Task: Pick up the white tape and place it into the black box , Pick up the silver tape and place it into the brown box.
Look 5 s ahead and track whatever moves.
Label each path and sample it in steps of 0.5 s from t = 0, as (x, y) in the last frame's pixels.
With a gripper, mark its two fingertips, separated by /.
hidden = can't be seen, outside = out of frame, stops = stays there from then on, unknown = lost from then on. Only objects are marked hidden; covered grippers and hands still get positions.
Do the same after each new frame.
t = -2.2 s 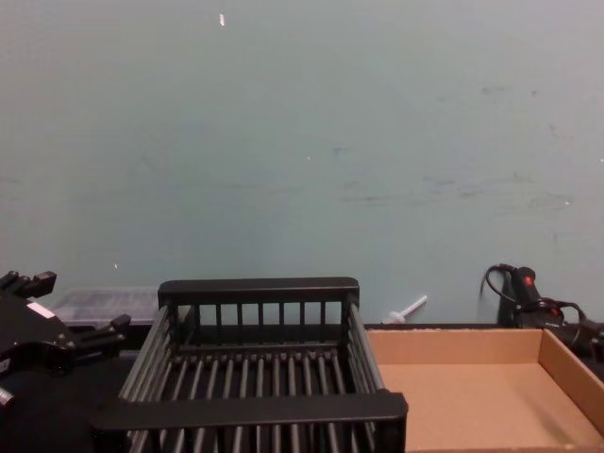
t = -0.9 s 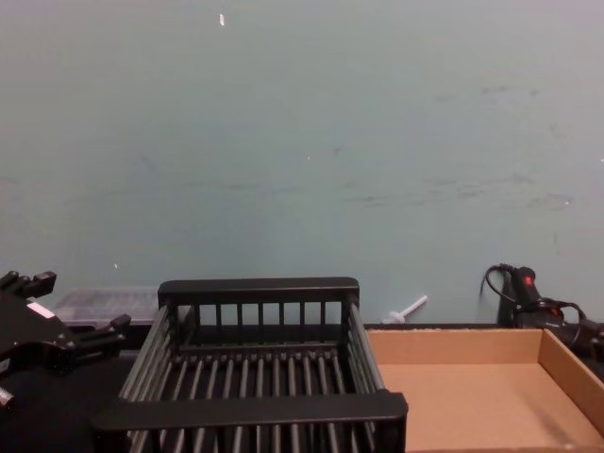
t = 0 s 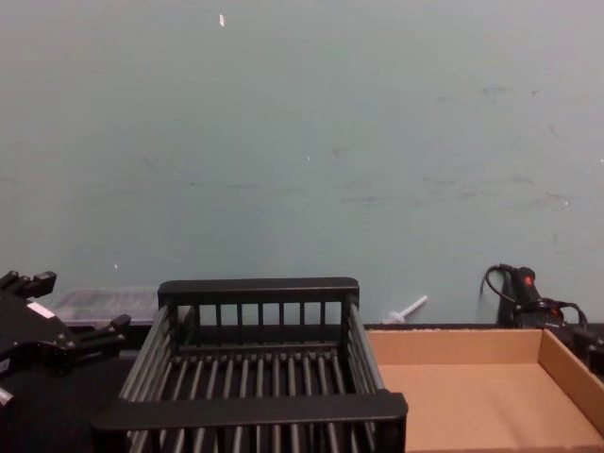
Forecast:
robot's right gripper: (577, 329)/outside (564, 401)/outside outside outside outside outside outside outside outside outside outside/(602, 449)

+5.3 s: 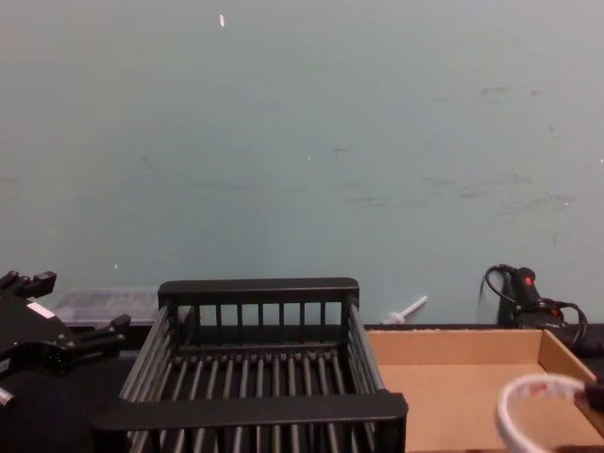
white tape roll: (560, 423) (491, 360) (423, 298) (334, 274) (281, 303) (273, 315) (284, 369) (289, 394) stops
robot's right gripper: (592, 388)/(599, 384) (545, 308)/(552, 305) (456, 255)/(462, 252) (361, 232)/(367, 229) (303, 266)/(309, 262) (299, 275)/(305, 271) (286, 279)/(313, 264) (273, 286)/(325, 257) (271, 287)/(327, 256) (315, 270)/(372, 243) (397, 290)/(456, 264)

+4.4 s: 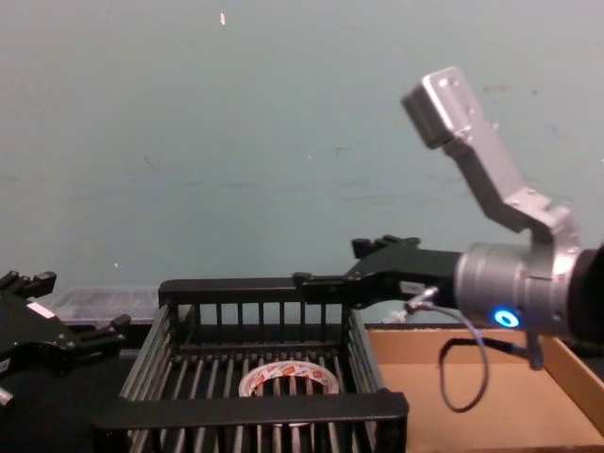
robot's right gripper: (299, 272)/(355, 244) (382, 280)/(441, 254) (440, 343)/(501, 314) (442, 426)/(504, 388) outside outside outside outside outside outside outside

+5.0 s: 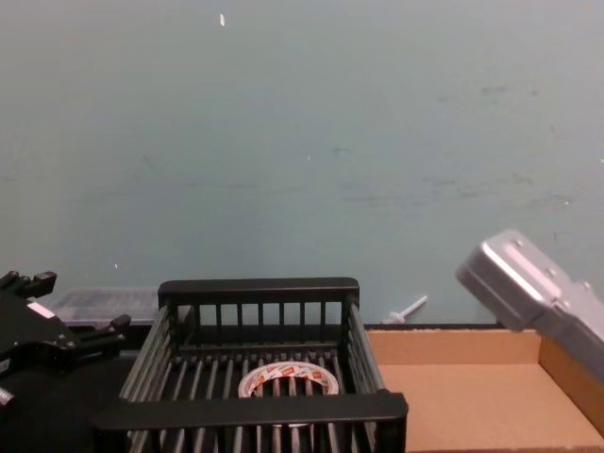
silver tape roll: hidden hidden (524, 428) (526, 334) (482, 305) (460, 345) (464, 371) (467, 386) stops
robot's right gripper: outside outside (531, 401)/(542, 395) (537, 308)/(549, 304) (495, 282)/(506, 280) (472, 321)/(482, 319) (467, 322)/(484, 317) (452, 325)/(496, 314) (445, 327)/(504, 312) (452, 301)/(513, 287) (488, 270)/(557, 252)

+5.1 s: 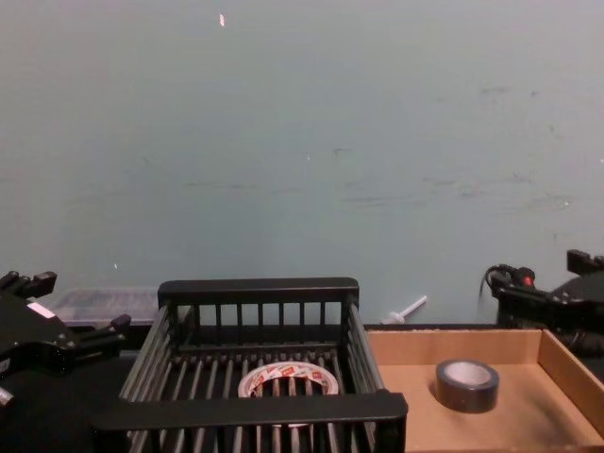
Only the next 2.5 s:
robot's right gripper: (498, 275)/(568, 256) (516, 305)/(590, 284) stops

